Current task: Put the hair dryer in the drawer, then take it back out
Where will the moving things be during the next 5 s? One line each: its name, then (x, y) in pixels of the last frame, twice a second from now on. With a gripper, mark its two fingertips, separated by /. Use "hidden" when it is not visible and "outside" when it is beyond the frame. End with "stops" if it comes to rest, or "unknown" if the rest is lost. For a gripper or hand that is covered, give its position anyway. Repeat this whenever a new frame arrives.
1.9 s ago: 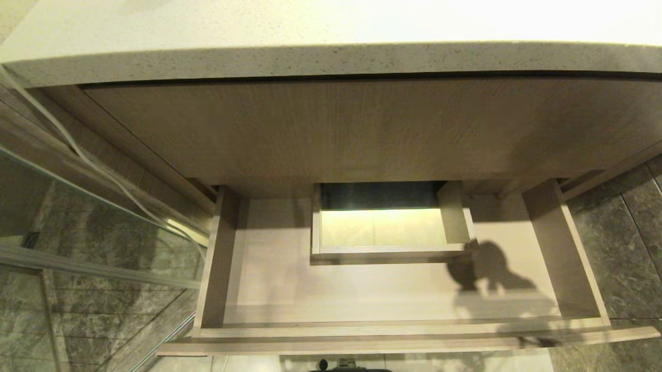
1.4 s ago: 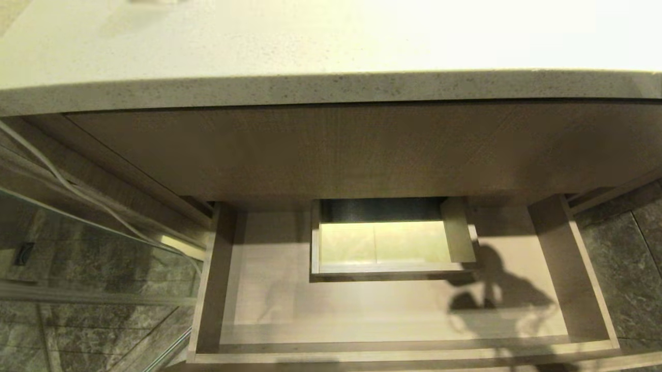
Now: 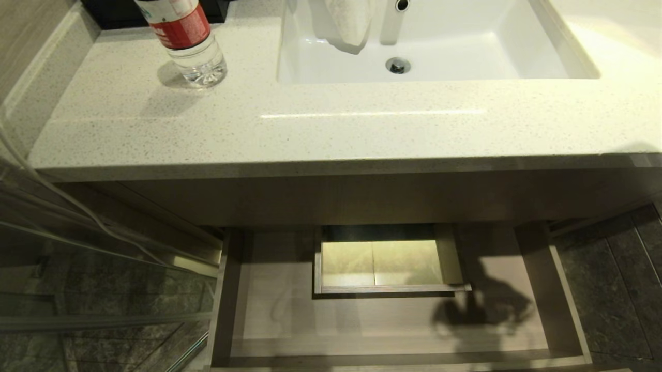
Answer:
light wooden drawer: (394, 304) (395, 317) (395, 331) stops
white hair dryer: hidden hidden hidden hidden (658, 43) (655, 68) (658, 74) stops

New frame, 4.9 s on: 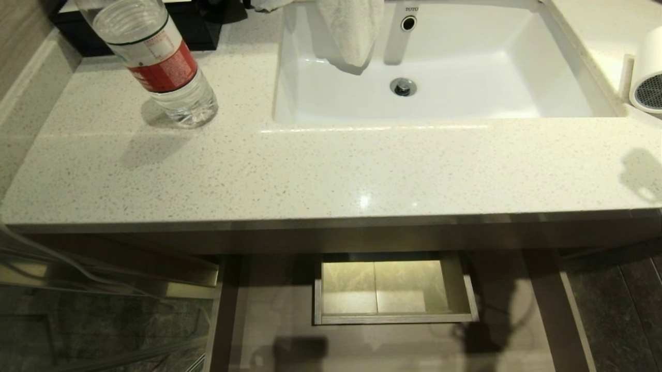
light wooden drawer: (395, 333) (395, 331) (394, 307) (391, 282) (389, 260) (390, 255) (393, 247) (397, 239) (398, 238) stops
white hair dryer: (658, 74) (657, 73) (642, 46) (620, 22) (599, 6) (602, 1) hidden hidden hidden hidden hidden

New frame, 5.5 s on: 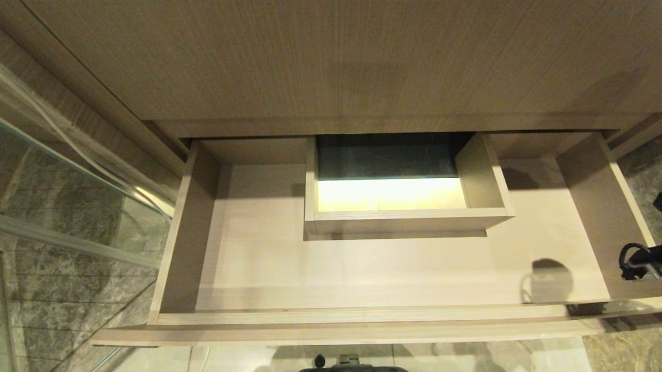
light wooden drawer: (401, 236) (401, 236) (398, 219) (392, 172) (384, 126) (383, 120) stops
robot's right gripper: outside outside outside (628, 249)/(629, 248) (600, 164)/(601, 163) (627, 153)/(628, 152) (647, 182)/(648, 181) outside outside outside outside

